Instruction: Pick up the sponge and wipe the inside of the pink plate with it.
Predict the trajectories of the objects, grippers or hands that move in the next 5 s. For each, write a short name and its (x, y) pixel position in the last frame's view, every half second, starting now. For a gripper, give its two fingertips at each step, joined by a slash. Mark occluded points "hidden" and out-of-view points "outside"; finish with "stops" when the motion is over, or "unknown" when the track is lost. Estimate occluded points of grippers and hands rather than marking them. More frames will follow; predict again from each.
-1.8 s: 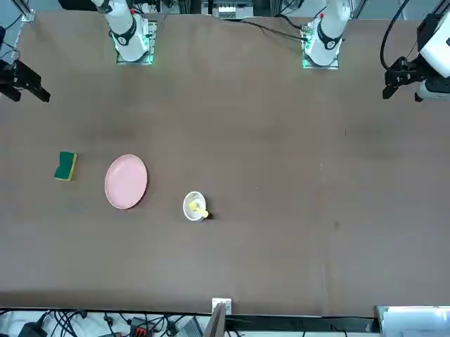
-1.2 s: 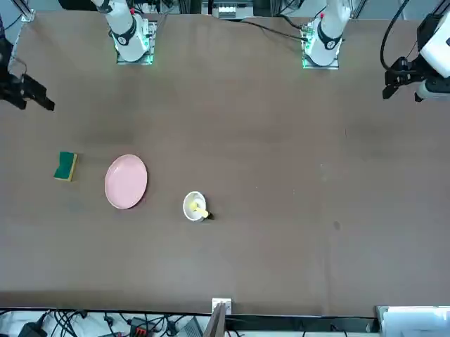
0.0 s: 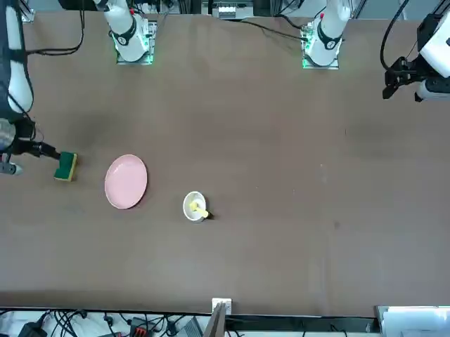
green and yellow sponge: (65, 166) (65, 166) (65, 166) (65, 166) (66, 166) (65, 165) (77, 164) (119, 173) (131, 173) (128, 171) (122, 169)
left gripper: (59, 159)/(60, 154) (64, 167)/(65, 163) (68, 168)/(69, 164) (72, 169)/(72, 165) (73, 170)/(74, 166) (69, 168)/(70, 166) (83, 167)/(84, 164) (123, 178)/(124, 175) (134, 178)/(135, 175) (131, 176)/(133, 173) (125, 173)/(127, 171)

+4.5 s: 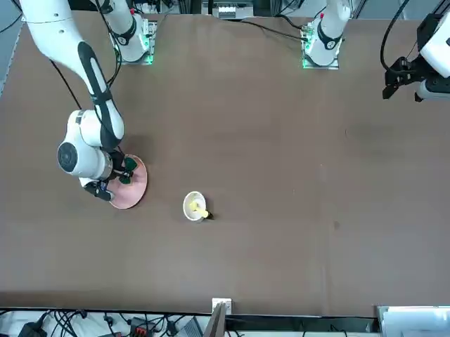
green and yellow sponge: (128, 171) (122, 169) (117, 172) (115, 183) (131, 194) (136, 191) (140, 181) (139, 172) (133, 167) (127, 173) (122, 178)
left gripper: (131, 176)/(133, 173) (125, 173)/(127, 171) (120, 177)/(121, 174) (120, 189)/(121, 186) (134, 200)/(136, 197) (139, 197)/(141, 194) (143, 189)/(146, 186) (143, 180)/(145, 177) (136, 175)/(139, 172) (131, 180)/(133, 177) (126, 185)/(127, 182)

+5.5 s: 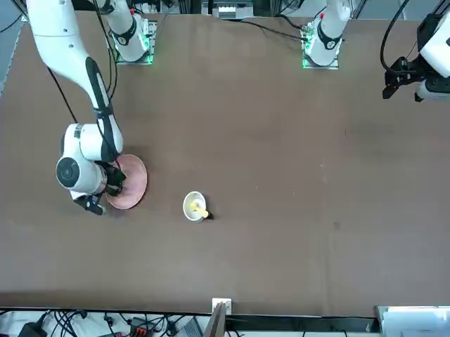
green and yellow sponge: (116, 184) (127, 189) (135, 188) (136, 179) (133, 167) (124, 167) (117, 170) (115, 185) (122, 187) (101, 173) (85, 166)
left gripper: (120, 190)/(122, 187) (131, 195)/(132, 192) (138, 195)/(140, 192) (139, 186)/(140, 183) (135, 173)/(137, 171) (125, 173)/(127, 170) (119, 176)/(121, 173) (119, 190)/(120, 187) (124, 192)/(125, 190) (103, 180)/(105, 177) (88, 172)/(90, 169)

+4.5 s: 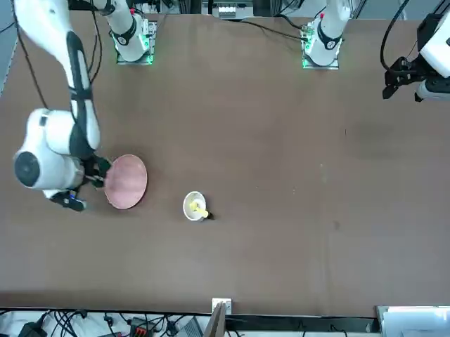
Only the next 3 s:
green and yellow sponge: (101, 173) (85, 166) (69, 160) (71, 160) (76, 164) stops
left gripper: (103, 180)/(105, 177) (88, 172)/(90, 169) (73, 165)/(75, 162) (77, 165)/(78, 162) (80, 166)/(81, 162) (68, 167)/(69, 162) (56, 168)/(56, 163)

